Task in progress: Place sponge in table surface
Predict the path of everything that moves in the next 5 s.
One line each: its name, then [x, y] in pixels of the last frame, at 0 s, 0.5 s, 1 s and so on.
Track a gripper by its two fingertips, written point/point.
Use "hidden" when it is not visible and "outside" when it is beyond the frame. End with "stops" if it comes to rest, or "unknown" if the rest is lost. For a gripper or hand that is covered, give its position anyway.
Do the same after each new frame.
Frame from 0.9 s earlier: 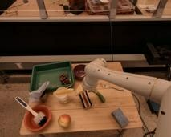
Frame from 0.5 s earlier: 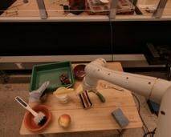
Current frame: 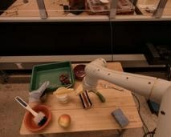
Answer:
blue-gray sponge: [120, 118] [120, 118] [120, 118] [120, 118] [120, 118] [120, 118] [120, 118] [120, 118] [120, 118] [120, 117] [124, 110]
robot's right gripper: [93, 92]/[76, 95] [93, 92]/[76, 95] [93, 92]/[76, 95] [93, 92]/[76, 95] [108, 98]/[91, 103] [121, 103]/[103, 108] [120, 103]/[103, 109] [122, 108]/[106, 114] [123, 109]/[108, 116] [118, 111]/[113, 113] [121, 104]/[116, 107]

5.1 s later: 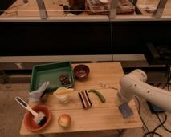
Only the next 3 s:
blue-gray sponge: [125, 109] [130, 102] [124, 105] [118, 107] [116, 108] [113, 110] [113, 110]
robot's right gripper: [122, 102]/[117, 105] [126, 96]/[120, 99] [121, 99]/[116, 101] [113, 102]/[109, 104] [114, 102]/[105, 106] [116, 102]/[104, 107] [117, 103]/[105, 107]

